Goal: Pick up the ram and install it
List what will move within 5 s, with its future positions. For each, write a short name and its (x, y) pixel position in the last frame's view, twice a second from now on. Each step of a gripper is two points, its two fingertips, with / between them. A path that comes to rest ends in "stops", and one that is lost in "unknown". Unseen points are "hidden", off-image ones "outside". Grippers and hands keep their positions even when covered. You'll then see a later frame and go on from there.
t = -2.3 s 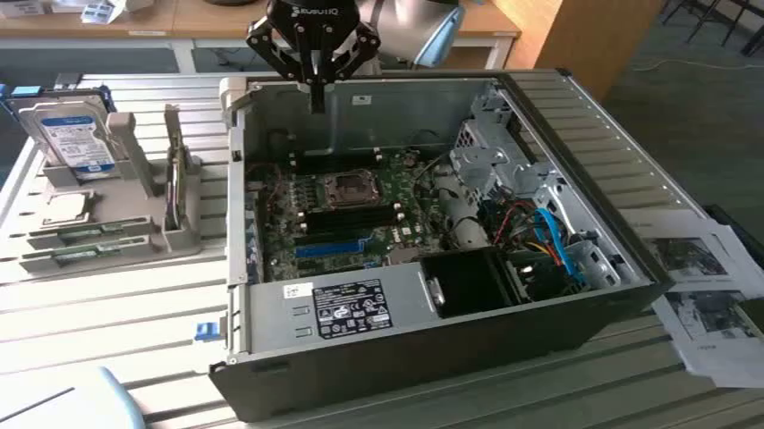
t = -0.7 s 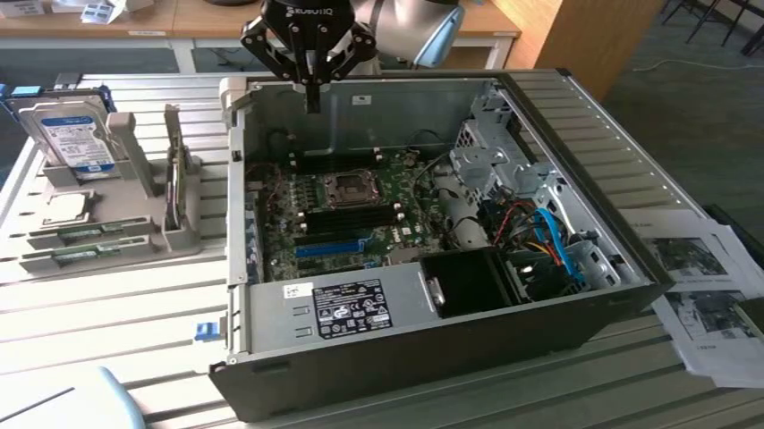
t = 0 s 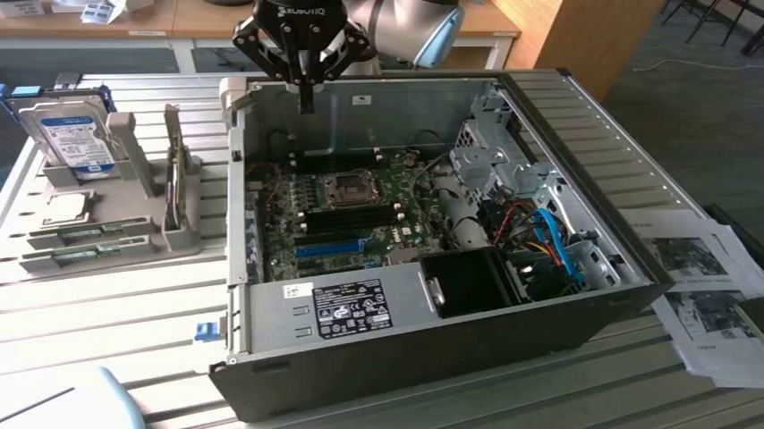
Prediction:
black Robotiq gripper: (304, 113)/(312, 113) (298, 113)/(305, 113) (291, 113)/(298, 113) (283, 114)/(290, 114) (275, 114)/(282, 114) (265, 115)/(272, 115) (254, 116)/(261, 116) (240, 116)/(247, 116) (223, 117)/(231, 116) (206, 118)/(215, 117) (194, 119)/(202, 118)

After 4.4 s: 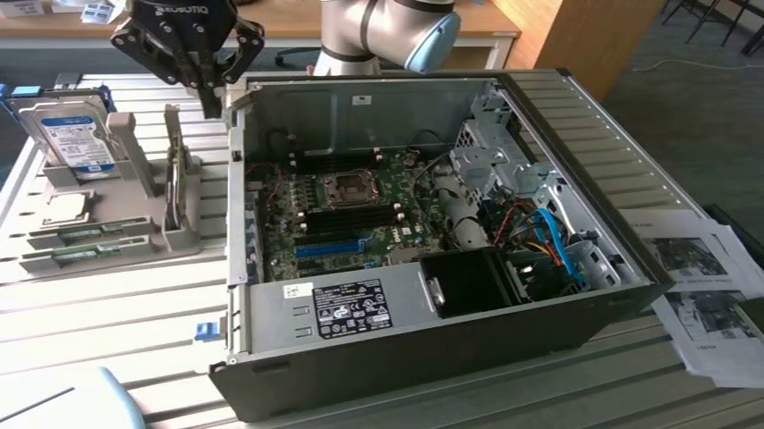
black Robotiq gripper: (209, 118)/(217, 117) (196, 119)/(205, 118) (185, 119)/(193, 118) (174, 119)/(183, 119) (163, 120)/(172, 119) (150, 121)/(159, 120) (136, 121)/(145, 120) (122, 122)/(131, 121) (107, 123)/(117, 121) (95, 123)/(104, 122) (83, 123)/(93, 122)

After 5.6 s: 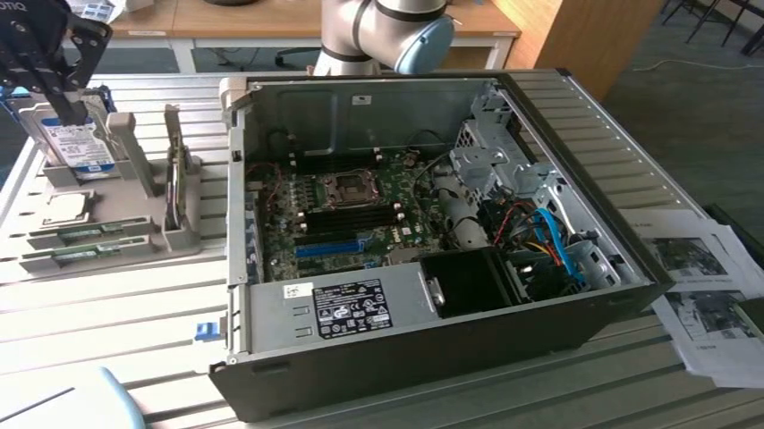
black Robotiq gripper: (69, 124)/(80, 123) (56, 125)/(67, 124) (43, 126)/(54, 125) (32, 126)/(42, 125) (21, 126)/(32, 125) (19, 124)/(30, 123) (19, 122)/(29, 121) (19, 120)/(29, 118) stops

